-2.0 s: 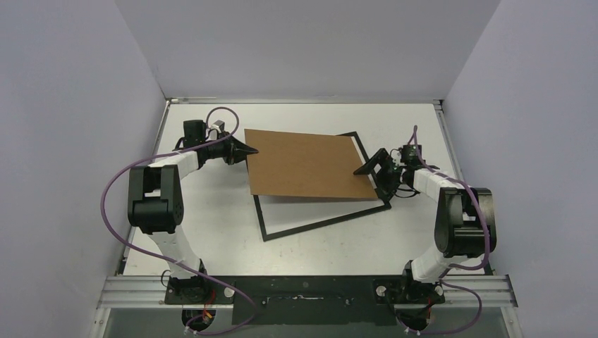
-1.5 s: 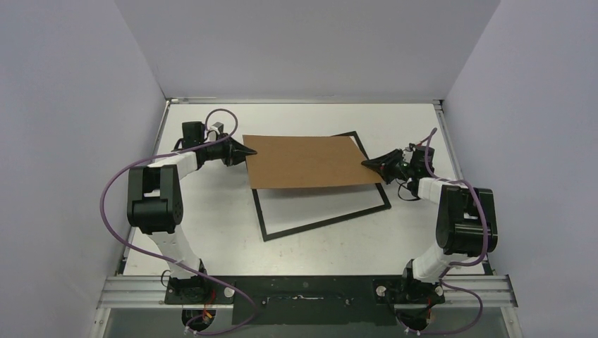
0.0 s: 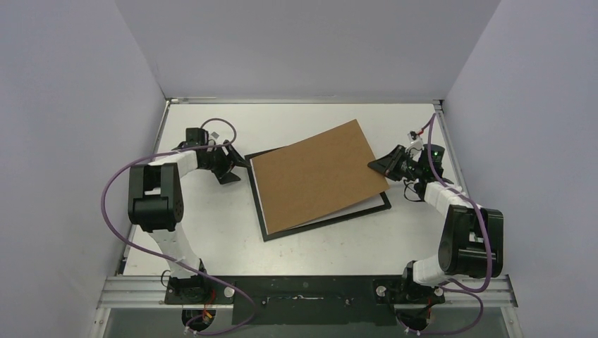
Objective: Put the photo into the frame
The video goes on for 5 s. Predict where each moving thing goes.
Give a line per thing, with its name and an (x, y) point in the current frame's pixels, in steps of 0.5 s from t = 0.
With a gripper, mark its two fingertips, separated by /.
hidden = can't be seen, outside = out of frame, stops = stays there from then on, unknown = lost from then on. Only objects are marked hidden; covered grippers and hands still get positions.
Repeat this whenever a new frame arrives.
robot's right gripper: (369, 165)/(371, 166) (365, 167)/(368, 168) (363, 167)/(365, 168) (357, 175)/(373, 180) (367, 178)/(386, 182) (365, 186)/(381, 191) (362, 186)/(375, 191) (359, 180)/(371, 186) (369, 180)/(387, 186) (366, 187)/(379, 190) (363, 189)/(378, 190)

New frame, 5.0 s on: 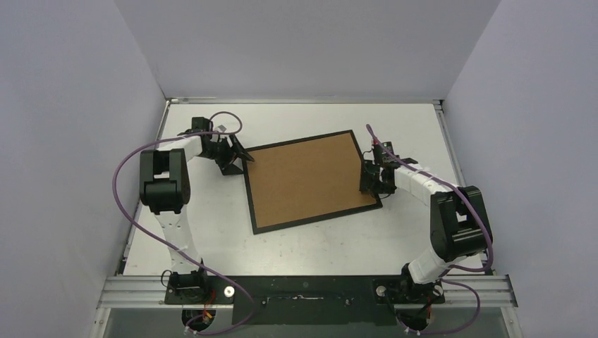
brown backing board: (306, 178) (306, 178) (306, 178) (306, 175) (304, 170) (302, 170) (299, 173) (295, 178) (294, 183) stops
black picture frame: (306, 178) (306, 178) (306, 178) (306, 175) (304, 170) (302, 170) (298, 173) (295, 178) (294, 183) stops
robot's left gripper: (243, 171)/(253, 160) (241, 170)/(253, 159) (241, 168)/(253, 158) (244, 163)/(254, 153) (244, 161)/(253, 152) (242, 158)/(251, 149) (240, 153)/(250, 144) (237, 150)/(247, 142) (244, 151)/(254, 144) stops
robot's right gripper: (363, 190)/(379, 191) (355, 146)/(368, 150) (346, 142)/(356, 146) (345, 139)/(355, 144) (344, 129)/(350, 136) (344, 134)/(350, 139) (348, 148)/(350, 148) (342, 167)/(345, 167) (329, 160)/(334, 162) (345, 176)/(354, 180) (347, 185)/(356, 188)

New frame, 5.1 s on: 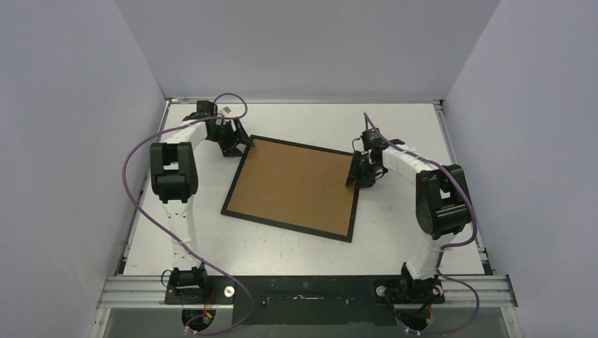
robot's right gripper: (347, 185)/(355, 188) (348, 185)/(354, 188) (345, 180)/(347, 182) (344, 179)/(345, 180) (344, 173)/(345, 174) (337, 155)/(340, 157) (356, 178)/(366, 184) (353, 179)/(363, 185) (354, 174)/(359, 181) (353, 175)/(355, 179) (351, 167)/(353, 172)

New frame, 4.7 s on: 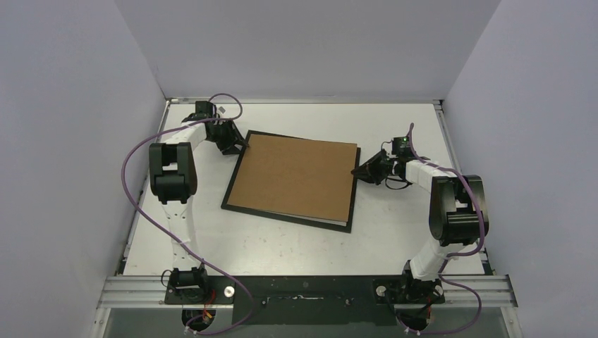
brown backing board: (296, 176) (296, 173) (296, 171) (303, 157) (302, 158) (302, 161) (299, 161) (296, 159) (294, 157) (292, 156) (287, 153)
robot's left gripper: (242, 152)/(250, 147) (242, 152)/(249, 146) (241, 151)/(249, 146) (247, 152)/(255, 146) (246, 154)/(257, 147) (246, 141)/(263, 140) (287, 153)/(302, 170) (300, 161)/(314, 183) (312, 173)/(322, 197) (315, 176)/(319, 185) (306, 173)/(310, 179)
robot's right gripper: (351, 171)/(353, 175) (350, 164)/(353, 169) (347, 157)/(352, 168) (337, 131)/(335, 142) (335, 138)/(338, 143) (339, 147)/(344, 152) (331, 148)/(337, 154) (328, 147)/(335, 155) (327, 144)/(332, 151) (326, 142)/(331, 150) (333, 138)/(344, 155)

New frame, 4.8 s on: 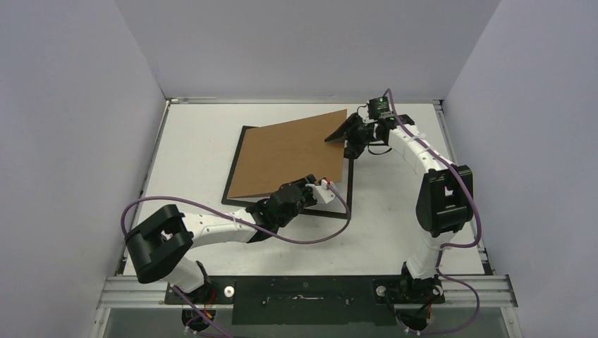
brown backing board: (290, 155) (283, 151) (278, 146) stops
black picture frame: (292, 171) (285, 169) (279, 167) stops
robot's left gripper: (310, 175)/(314, 181) (300, 169)/(305, 174) (296, 162)/(302, 166) stops
robot's right gripper: (327, 140)/(335, 154) (354, 133)/(368, 152) (340, 150)/(360, 159) (336, 156)/(353, 161) (335, 155)/(353, 160) (333, 154)/(352, 159) (334, 153)/(351, 159) (335, 155)/(350, 158) (332, 153)/(349, 157) (335, 154)/(341, 155) (336, 154)/(341, 155)

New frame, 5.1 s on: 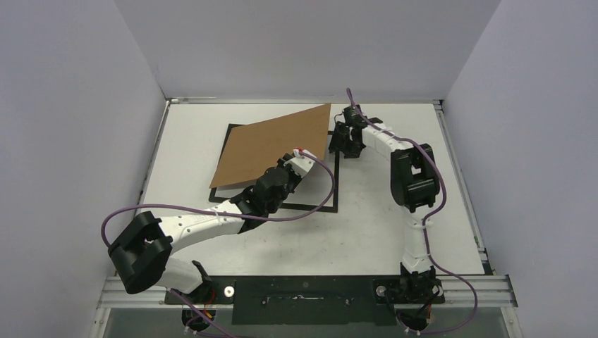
robot's left gripper: (292, 161)/(298, 165) (292, 162)/(298, 166) (292, 162)/(297, 166) (291, 164)/(297, 168) (291, 164)/(297, 168) (291, 164)/(297, 168) (291, 164)/(297, 168) (291, 165)/(299, 171) (281, 162)/(305, 181) (246, 149)/(274, 157) (205, 171)/(225, 162)
robot's right gripper: (331, 151)/(346, 156) (335, 166)/(354, 173) (329, 184)/(343, 187) (333, 188)/(342, 190) (334, 189)/(339, 190) (334, 169)/(352, 177) (338, 122)/(351, 141) (318, 133)/(321, 139) (317, 140)/(320, 143) (323, 137)/(325, 139) (323, 142)/(325, 145)

